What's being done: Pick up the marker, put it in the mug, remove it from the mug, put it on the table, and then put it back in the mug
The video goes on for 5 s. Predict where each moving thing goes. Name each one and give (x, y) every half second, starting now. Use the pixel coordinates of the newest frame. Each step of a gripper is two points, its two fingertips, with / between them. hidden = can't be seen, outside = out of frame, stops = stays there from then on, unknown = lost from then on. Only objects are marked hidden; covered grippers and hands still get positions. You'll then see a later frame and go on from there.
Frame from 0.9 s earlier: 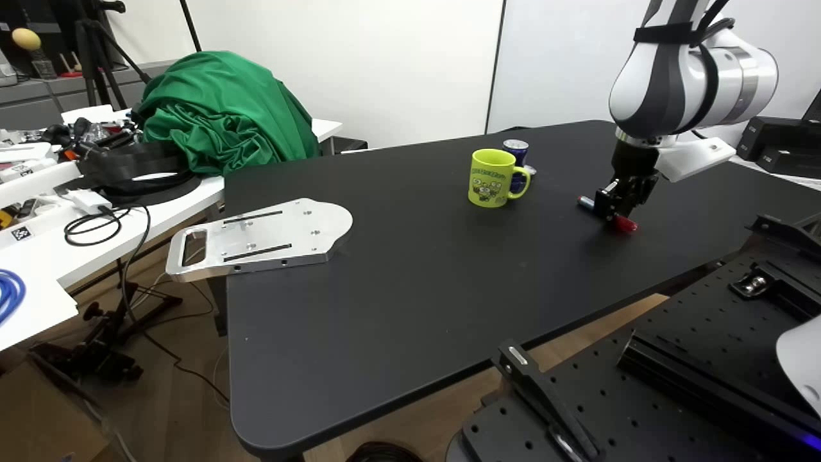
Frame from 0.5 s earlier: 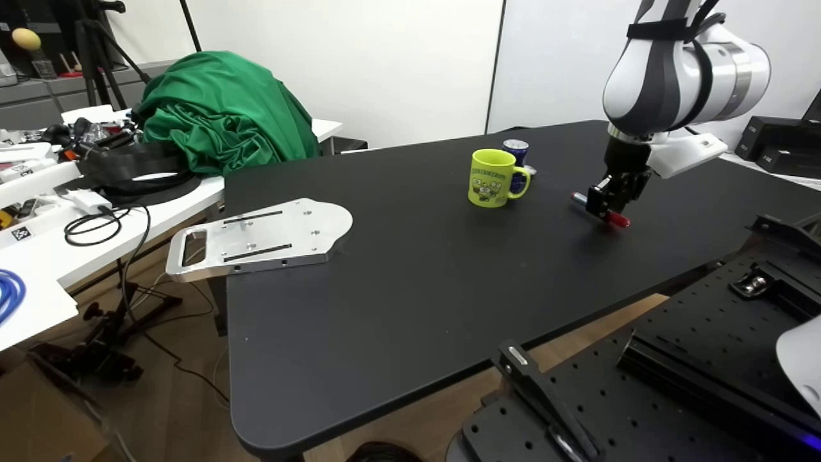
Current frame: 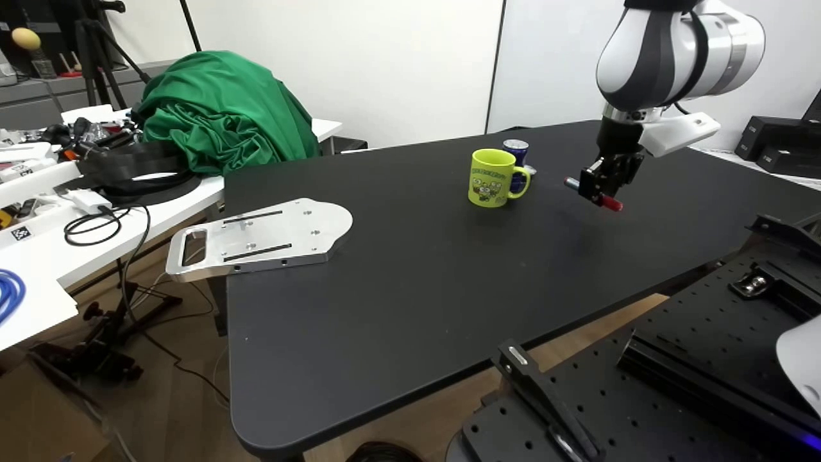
grey marker with red cap: (594, 194) (580, 172) (564, 153) (549, 133) (533, 125) (525, 129) (512, 135) (499, 143) (498, 148) (496, 159) (493, 171)
gripper: (603, 202)/(595, 206) (589, 181)/(581, 185) (574, 161)/(566, 164) (558, 145)/(550, 147) (541, 137)/(532, 137) (535, 140)/(524, 139) (519, 147)/(509, 146) (507, 154)/(496, 152) (508, 155)/(497, 151) (511, 164)/(500, 160) (511, 169)/(488, 160)

